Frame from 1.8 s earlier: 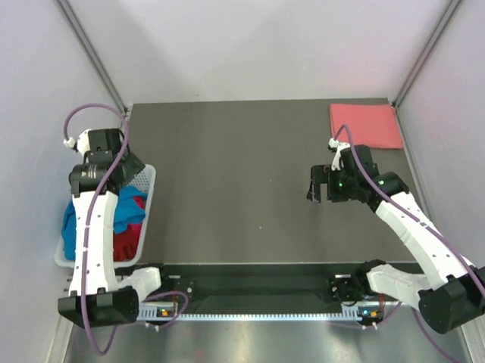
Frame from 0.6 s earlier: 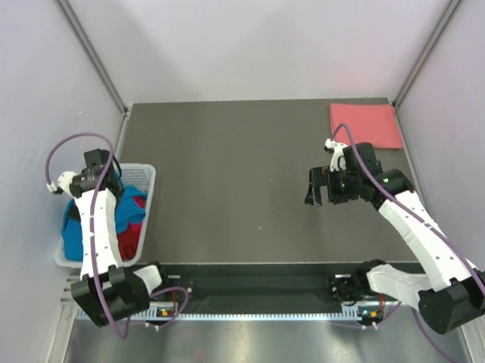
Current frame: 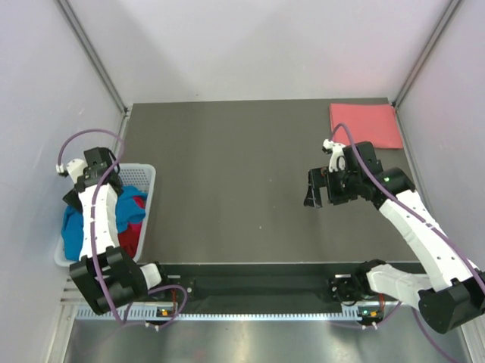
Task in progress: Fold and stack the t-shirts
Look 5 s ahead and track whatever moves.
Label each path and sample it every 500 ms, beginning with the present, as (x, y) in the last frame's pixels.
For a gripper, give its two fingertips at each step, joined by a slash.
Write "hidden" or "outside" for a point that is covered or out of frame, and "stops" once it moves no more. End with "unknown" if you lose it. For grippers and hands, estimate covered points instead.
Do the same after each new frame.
blue t-shirt: (100, 216) (97, 211) (97, 208) (98, 207) (98, 208) (98, 208) (104, 197) (157, 159) (190, 182) (188, 194) (197, 190)
robot's left gripper: (89, 220)/(106, 202) (100, 214)/(100, 214) (79, 186)/(79, 186) (91, 202)/(93, 199) (77, 214)/(87, 201) (76, 218)/(80, 214) (89, 175)/(89, 175) (198, 75)/(198, 75) (244, 155)/(267, 155) (181, 172)/(203, 166) (163, 193)/(185, 184)
robot's right gripper: (305, 203)/(329, 197) (305, 202)/(329, 197) (303, 203)/(327, 198) (303, 204)/(327, 199) (303, 204)/(327, 199) (304, 205)/(327, 200) (304, 205)/(327, 200) (302, 204)/(326, 201) (308, 201)/(335, 201) (269, 200)/(289, 196) (273, 191)/(273, 191)

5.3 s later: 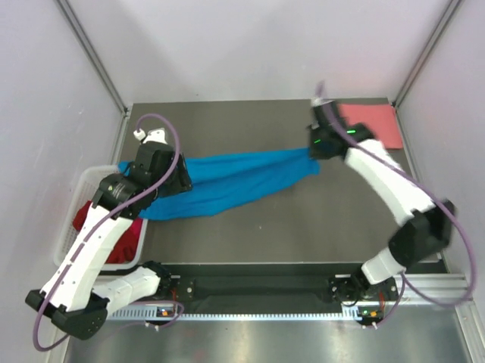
blue t-shirt: (214, 183) (293, 190) (287, 195) (285, 195) (286, 192) (286, 192) (285, 193) (286, 179) (286, 146) (228, 149) (241, 168)
robot's left gripper: (170, 185)/(189, 180) (185, 173)/(204, 171) (210, 180)/(229, 177) (232, 179)/(251, 181) (218, 173)/(242, 174) (228, 174)/(242, 173) (241, 177)/(243, 177) (228, 138)/(228, 138) (203, 97)/(203, 97) (151, 86)/(151, 86) (181, 127)/(181, 127)
robot's right gripper: (312, 156)/(312, 156) (348, 151)/(348, 151) (291, 171)/(291, 171) (265, 152)/(265, 152) (313, 133)/(313, 133) (329, 146)/(329, 146) (332, 159)/(332, 159) (344, 131)/(344, 131) (379, 90)/(379, 90) (342, 134)/(342, 134) (361, 158)/(361, 158)

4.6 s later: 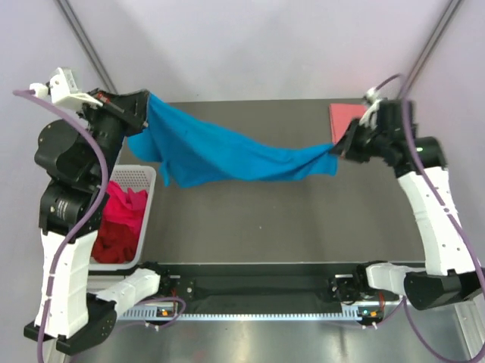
blue t-shirt: (220, 150) (244, 171) (268, 191) (273, 196) (273, 196) (273, 197) (273, 197) (273, 196) (277, 195) (280, 197) (282, 198)
robot's left gripper: (150, 89)/(150, 89) (182, 128)/(182, 128) (213, 168)/(213, 168) (200, 160)/(213, 157) (178, 169)/(186, 165) (171, 178)/(179, 173) (168, 183)/(177, 178) (180, 197)/(191, 190) (203, 196)/(214, 191) (219, 198)/(234, 190) (235, 191)/(252, 185)
robot's right gripper: (332, 151)/(332, 151) (364, 159)/(364, 159) (351, 162)/(352, 162) (302, 155)/(320, 151) (215, 210)/(227, 203) (211, 222)/(220, 219) (214, 219)/(222, 217) (238, 218)/(238, 218) (292, 211)/(292, 211) (318, 212)/(318, 212) (330, 206)/(330, 206)

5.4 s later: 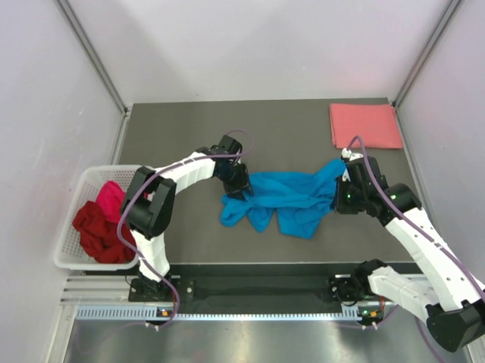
blue t-shirt: (283, 199) (290, 169) (312, 163) (304, 171) (274, 172) (274, 176) stops
robot's left gripper: (245, 198)/(253, 195) (232, 144)/(232, 144) (212, 87)/(212, 87) (213, 92)/(213, 92) (202, 105)/(215, 102) (192, 140)/(203, 137) (190, 177)/(196, 176) (196, 187)/(200, 185) (197, 191)/(200, 190) (197, 195)/(199, 194) (197, 195)/(199, 194)
robot's right gripper: (334, 206)/(334, 206) (354, 160)/(354, 160) (450, 131)/(450, 131) (402, 121)/(402, 121) (331, 86)/(341, 85) (330, 141)/(344, 143) (306, 245)/(314, 244) (309, 265)/(320, 269) (314, 260)/(319, 264) (312, 262)/(318, 269) (309, 260)/(312, 263)

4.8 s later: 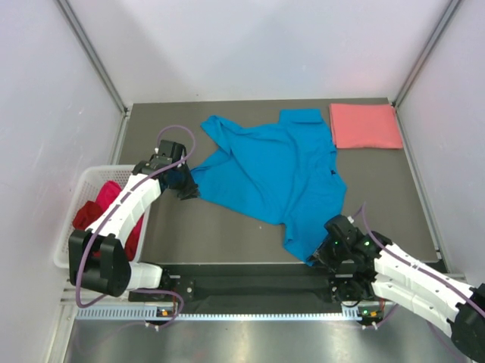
blue t-shirt: (274, 176) (274, 176) (274, 174) (274, 173) (274, 172) (274, 172) (274, 159) (279, 141) (277, 145) (273, 87) (279, 68)
robot's left gripper: (197, 195)/(199, 194) (196, 195)/(199, 194) (190, 200)/(199, 195) (182, 192)/(190, 186) (177, 193)/(185, 188) (182, 186)/(182, 186) (178, 164)/(178, 164) (146, 96)/(146, 96) (139, 68)/(139, 68) (145, 26)/(145, 26) (133, 7)/(133, 7)
robot's right gripper: (308, 260)/(312, 264) (311, 262)/(311, 262) (325, 251)/(325, 251) (333, 239)/(333, 239) (336, 240)/(336, 240) (338, 241)/(338, 241) (355, 197)/(355, 197) (419, 106)/(419, 106) (425, 64)/(425, 64) outside outside

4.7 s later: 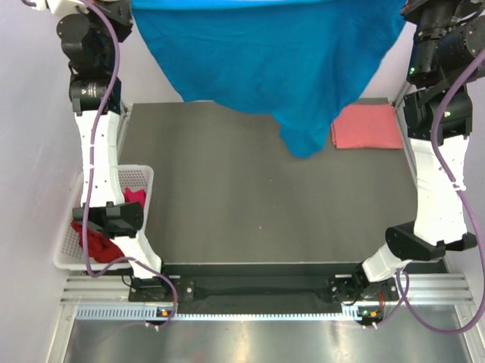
blue t-shirt: (271, 59) (285, 75) (298, 120) (276, 207) (265, 217) (264, 206) (263, 202) (261, 207) (257, 214) (254, 216) (250, 218)
robot's left gripper: outside (141, 27)/(141, 27) (97, 45)/(97, 45) (148, 83)/(148, 83) (201, 149)/(201, 149) (208, 121)/(208, 121) (203, 119)/(203, 119) (202, 134)/(202, 134) (191, 138)/(191, 138) (185, 150)/(185, 150) (182, 158)/(182, 158)
robot's right gripper: outside outside outside (453, 81)/(453, 81) (360, 143)/(360, 143) (347, 128)/(347, 128) (339, 127)/(339, 127) (340, 150)/(340, 150) (336, 186)/(336, 186) (337, 195)/(337, 195) (335, 217)/(335, 217)

